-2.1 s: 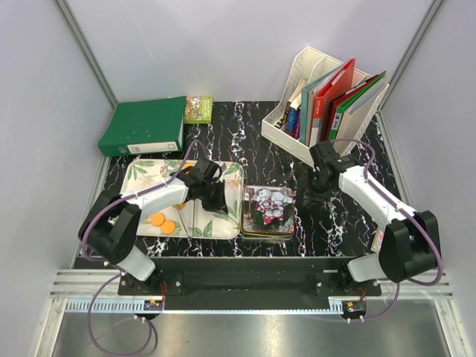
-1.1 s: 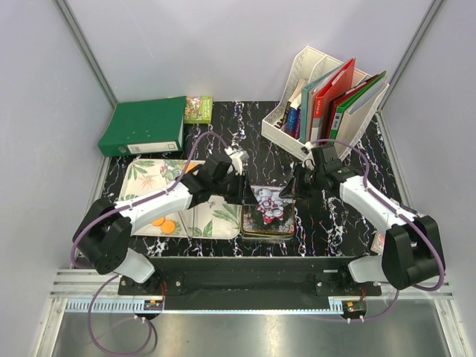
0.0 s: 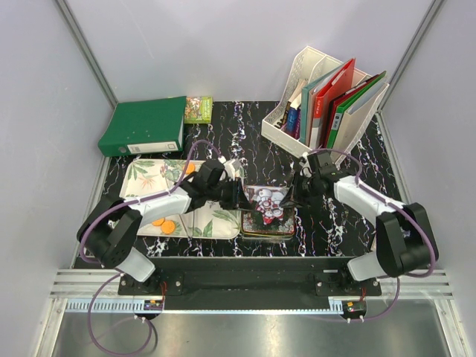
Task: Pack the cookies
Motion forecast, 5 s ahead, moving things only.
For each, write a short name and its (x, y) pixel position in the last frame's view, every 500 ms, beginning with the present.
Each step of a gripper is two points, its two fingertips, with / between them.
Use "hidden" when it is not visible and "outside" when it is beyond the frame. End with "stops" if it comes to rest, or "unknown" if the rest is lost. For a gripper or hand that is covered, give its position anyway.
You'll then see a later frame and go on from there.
robot's left gripper: (249, 209)/(252, 208) (249, 209)/(251, 208) (248, 209)/(250, 209) (232, 200)/(238, 200) (221, 188)/(230, 189) (221, 204)/(222, 204) (226, 210)/(227, 210) (233, 216)/(234, 216) (239, 221)/(239, 221) (239, 221)/(239, 221) (234, 219)/(235, 219)
robot's right gripper: (281, 205)/(281, 205) (276, 197)/(276, 197) (267, 212)/(267, 212) (269, 179)/(270, 179) (283, 179)/(285, 179) (303, 202)/(303, 202) (300, 213)/(300, 213) (296, 213)/(296, 213) stops

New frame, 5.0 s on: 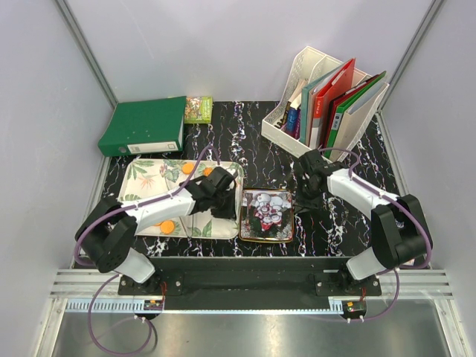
robot's left gripper: (235, 218)/(236, 218) (239, 212)/(240, 212) (240, 210)/(241, 210) (235, 199)/(237, 199) (235, 194)/(237, 194) (241, 197)/(243, 197) (238, 202)/(240, 202) (238, 201)/(240, 201) (237, 201)/(239, 201) stops
robot's right gripper: (295, 212)/(295, 212) (295, 207)/(295, 207) (295, 207)/(295, 207) (296, 200)/(296, 200) (285, 193)/(285, 193) (275, 199)/(275, 199) (268, 194)/(268, 194) (268, 187)/(268, 187) (274, 185)/(274, 185) (273, 199)/(273, 199) (269, 191)/(269, 191)

